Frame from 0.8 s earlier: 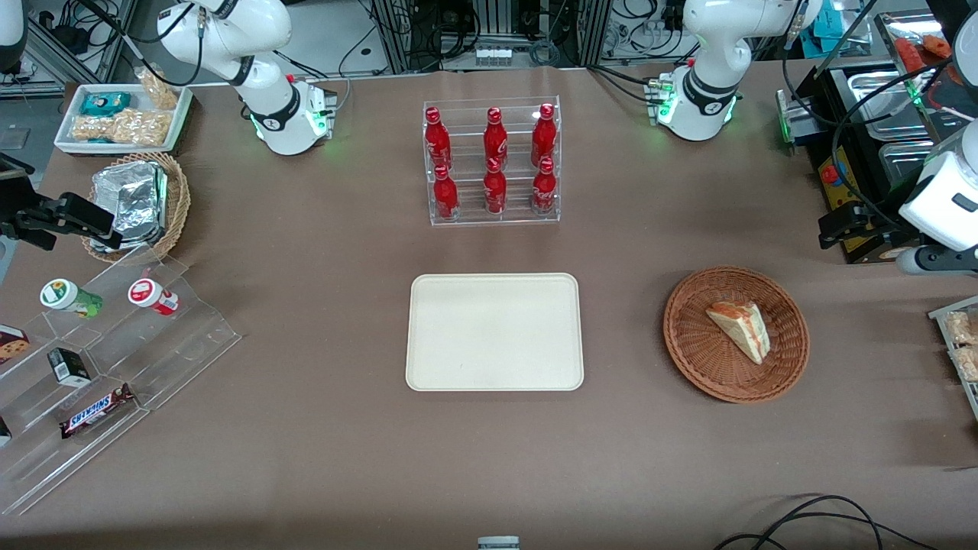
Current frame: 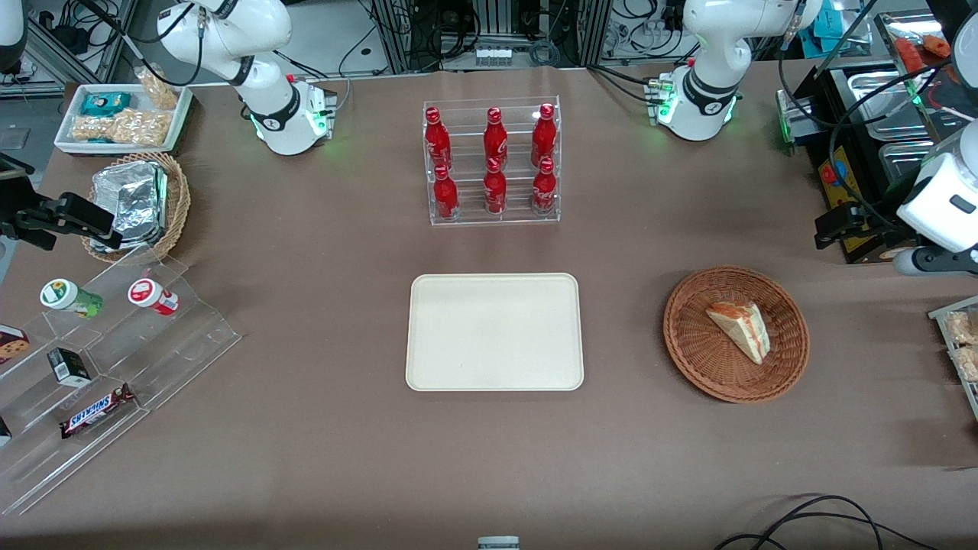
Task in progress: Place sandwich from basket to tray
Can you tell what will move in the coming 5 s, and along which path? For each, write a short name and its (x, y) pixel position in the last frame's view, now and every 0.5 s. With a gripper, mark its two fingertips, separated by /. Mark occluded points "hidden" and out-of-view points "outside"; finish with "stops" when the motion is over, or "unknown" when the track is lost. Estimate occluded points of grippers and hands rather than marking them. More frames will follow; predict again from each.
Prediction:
triangular sandwich: (741, 328) (741, 328) (741, 328) (741, 328) (741, 328) (672, 332) (594, 335) (517, 339) (492, 332) stops
gripper: (820, 244)/(884, 242) (789, 266)/(844, 260) (755, 323)/(796, 303) (744, 335)/(768, 300) (734, 336)/(747, 310) (750, 313)/(754, 306) (615, 317)/(621, 313) (513, 323)/(519, 321) (489, 317)/(496, 316) (476, 321)/(503, 315) (503, 273)/(553, 260)

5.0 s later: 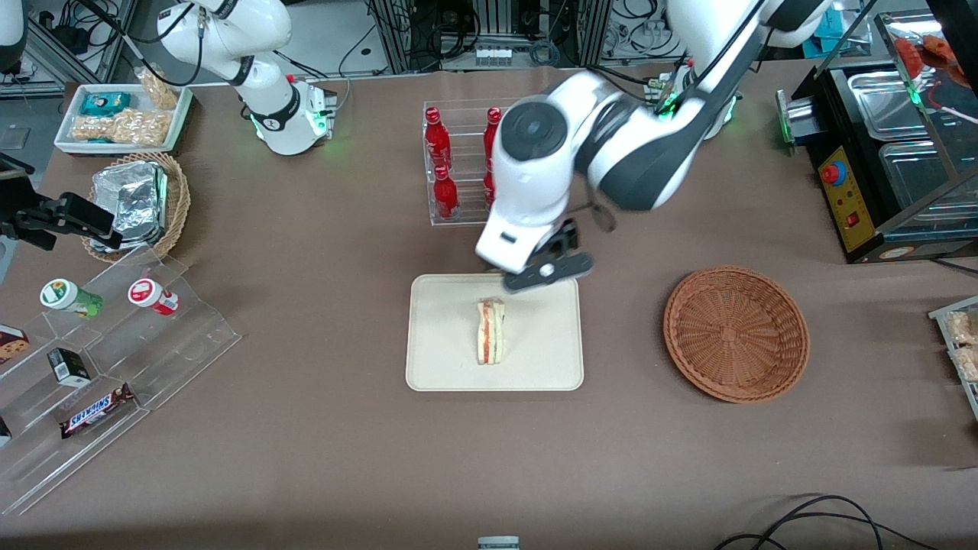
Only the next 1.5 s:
gripper: (507, 272)/(557, 258) (614, 283)/(663, 261) (703, 247)/(756, 230) (775, 210)/(834, 202)

